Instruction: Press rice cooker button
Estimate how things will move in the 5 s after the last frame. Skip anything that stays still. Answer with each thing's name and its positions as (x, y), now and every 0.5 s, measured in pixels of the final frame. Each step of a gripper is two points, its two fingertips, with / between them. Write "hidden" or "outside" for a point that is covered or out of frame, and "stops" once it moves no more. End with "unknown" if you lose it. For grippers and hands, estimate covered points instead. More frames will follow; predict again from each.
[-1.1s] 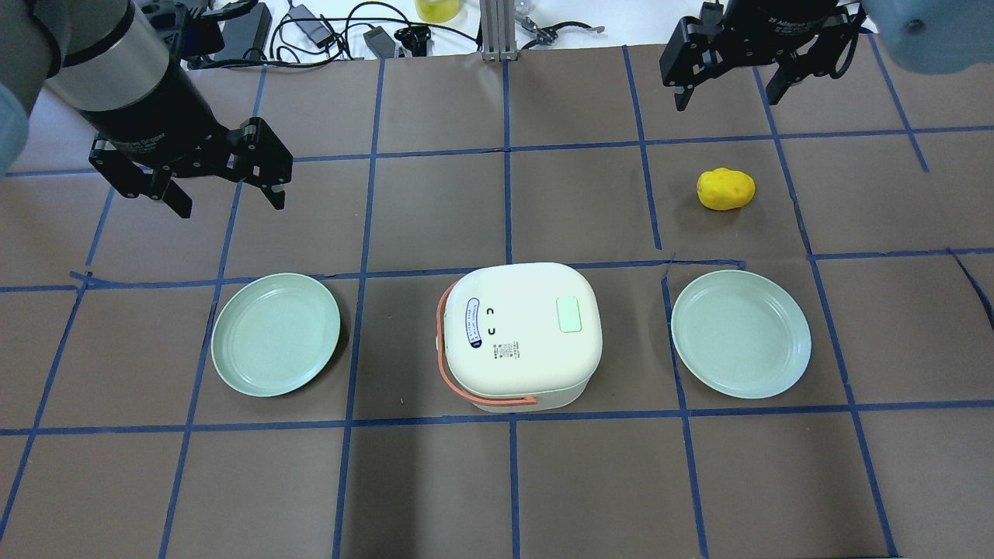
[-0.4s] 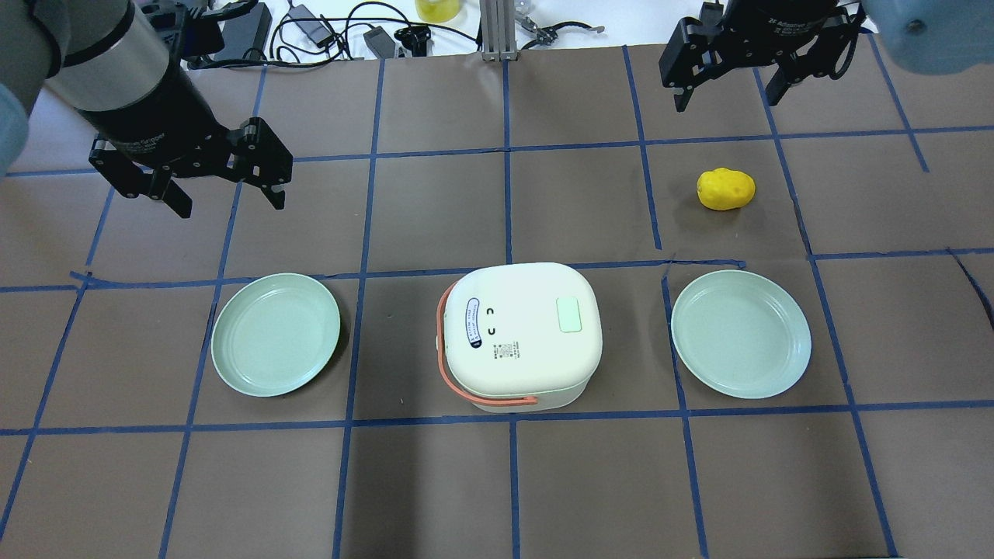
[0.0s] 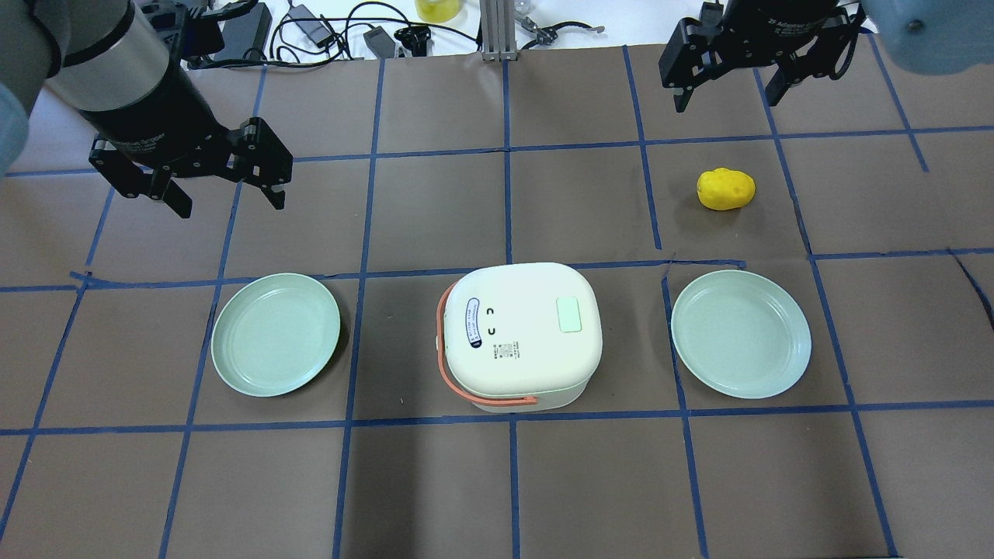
robot's right gripper: (682, 103)/(767, 98) (683, 104)/(767, 99) (683, 104)/(768, 99) (682, 110)/(763, 105) (650, 181)/(674, 180) (603, 268)/(603, 268) (576, 314)/(577, 314) (571, 320)/(571, 320) (570, 317)/(570, 317) (569, 276)/(609, 272) (603, 186)/(684, 184)

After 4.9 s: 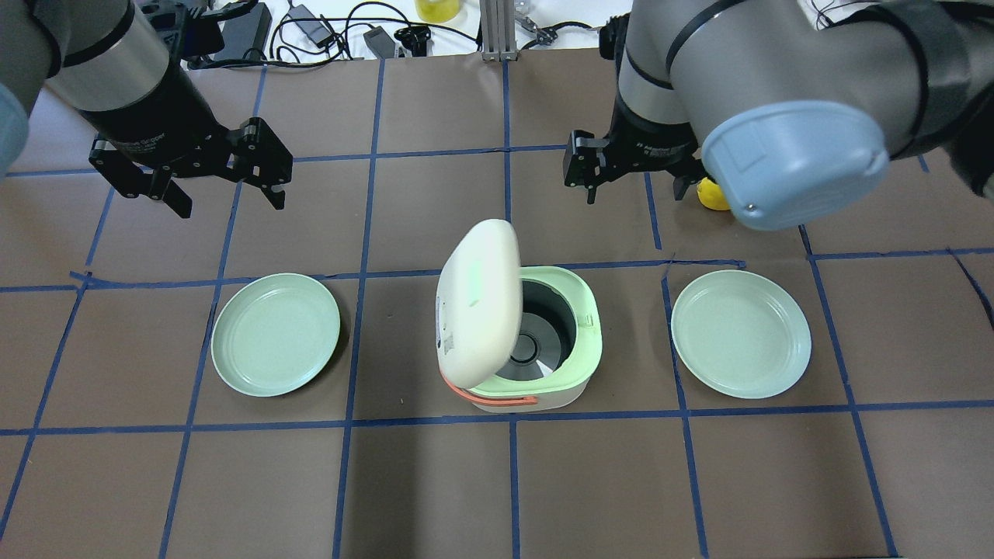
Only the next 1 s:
robot's right gripper: (595, 195)/(675, 193) (665, 124)/(751, 122) (677, 100)/(765, 98)

